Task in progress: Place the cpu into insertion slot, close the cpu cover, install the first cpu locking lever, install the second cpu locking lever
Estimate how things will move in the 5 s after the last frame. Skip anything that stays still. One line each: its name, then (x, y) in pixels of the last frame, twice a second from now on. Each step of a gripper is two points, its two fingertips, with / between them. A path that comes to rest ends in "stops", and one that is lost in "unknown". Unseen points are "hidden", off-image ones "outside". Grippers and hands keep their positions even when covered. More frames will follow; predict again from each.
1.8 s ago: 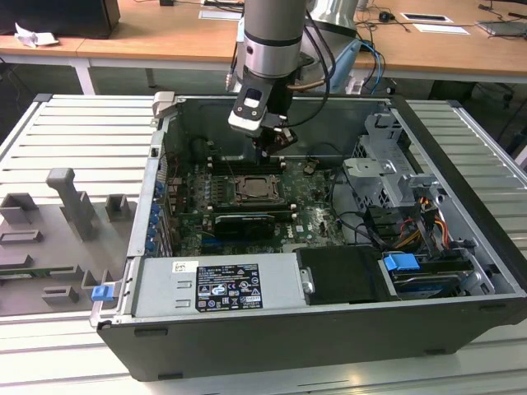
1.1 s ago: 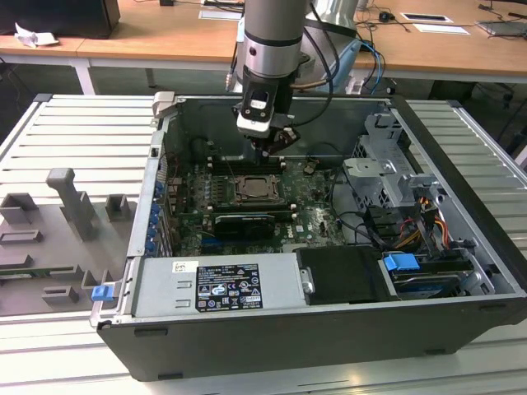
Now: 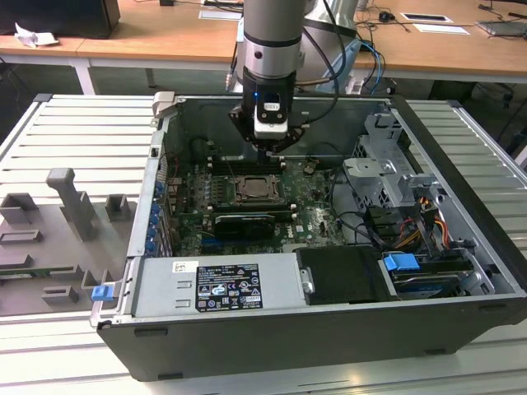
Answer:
gripper: (263, 167)/(263, 167) (264, 167)/(263, 167) (263, 167)/(263, 167) (263, 167)/(262, 167) (258, 167)/(257, 167) (250, 167)/(249, 167) (246, 167)/(245, 167) (239, 167)/(239, 167) (233, 167)/(232, 167) (228, 167)/(228, 167) (220, 168)/(220, 168)

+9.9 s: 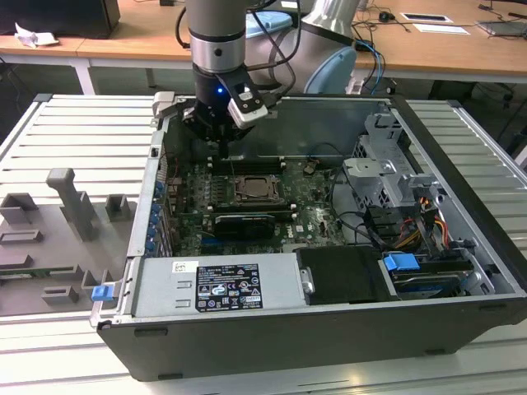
metal CPU locking lever: (232, 167) (239, 168) (245, 168) (251, 169) stops
gripper: (223, 160)/(223, 160) (229, 160)/(229, 160) (233, 161)/(233, 161) (236, 161)/(236, 161) (238, 161)/(237, 161) (238, 159)/(237, 159) (238, 159)/(237, 159) (238, 159)/(237, 159) (242, 160)/(242, 160) (245, 163)/(244, 163) (250, 166)/(250, 166)

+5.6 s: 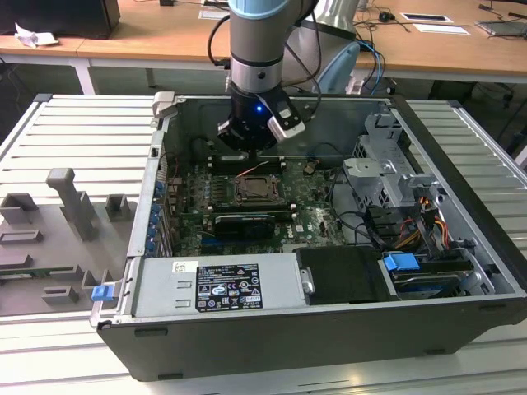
gripper: (252, 167)/(252, 167) (254, 168)/(254, 168) (256, 169)/(256, 169) (258, 170)/(257, 170) (260, 172)/(260, 172) stops

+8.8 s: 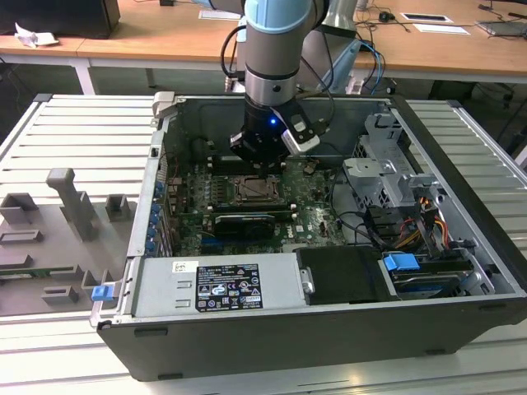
gripper: (263, 179)/(263, 179) (263, 180)/(263, 180) (264, 182)/(263, 182) (264, 180)/(264, 180) (264, 182)/(264, 182) (265, 183)/(264, 183) (265, 186)/(265, 186) (265, 189)/(265, 189) stops

